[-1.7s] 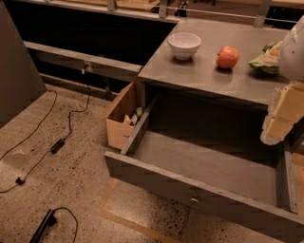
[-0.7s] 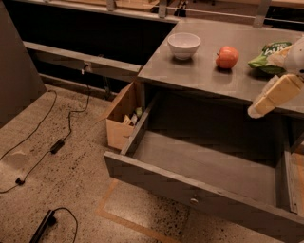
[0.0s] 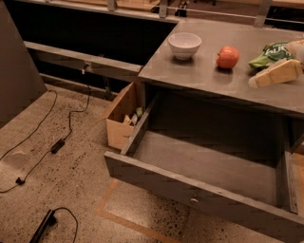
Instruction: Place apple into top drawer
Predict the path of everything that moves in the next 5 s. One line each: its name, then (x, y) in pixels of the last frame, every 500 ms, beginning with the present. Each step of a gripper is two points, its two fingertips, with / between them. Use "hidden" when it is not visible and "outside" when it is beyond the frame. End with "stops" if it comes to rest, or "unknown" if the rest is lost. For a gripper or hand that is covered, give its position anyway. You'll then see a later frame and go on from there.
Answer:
robot gripper: (251, 83)/(289, 47) (250, 80)/(292, 47) (246, 77)/(289, 47) (240, 75)/(282, 48) (234, 74)/(275, 48) (229, 70)/(268, 46) (225, 66)/(260, 45) (219, 68)/(251, 46) (215, 68)/(246, 46) (215, 67)/(234, 50) (215, 65)/(223, 54)

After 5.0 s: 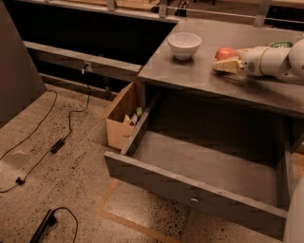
red apple: (226, 58) (230, 59) (239, 67) (250, 78) (253, 82) (245, 100) (237, 119) (226, 136) (219, 146) (213, 152) (209, 154)
robot gripper: (215, 65)/(223, 54) (220, 66)/(227, 54) (229, 75)/(238, 61) (241, 87)/(250, 71) (244, 91)/(254, 74) (237, 110)/(246, 92) (229, 130)/(237, 111) (219, 148)/(225, 128) (212, 158)/(218, 137) (206, 164)/(212, 143) (201, 165)/(208, 145)

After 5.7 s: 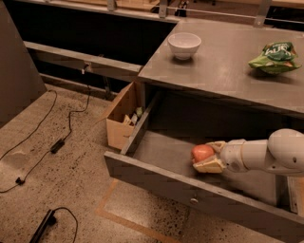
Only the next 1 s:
red apple: (203, 156) (207, 157) (218, 163)
robot gripper: (195, 166)/(202, 148) (197, 165)/(209, 142) (203, 165)/(230, 127)

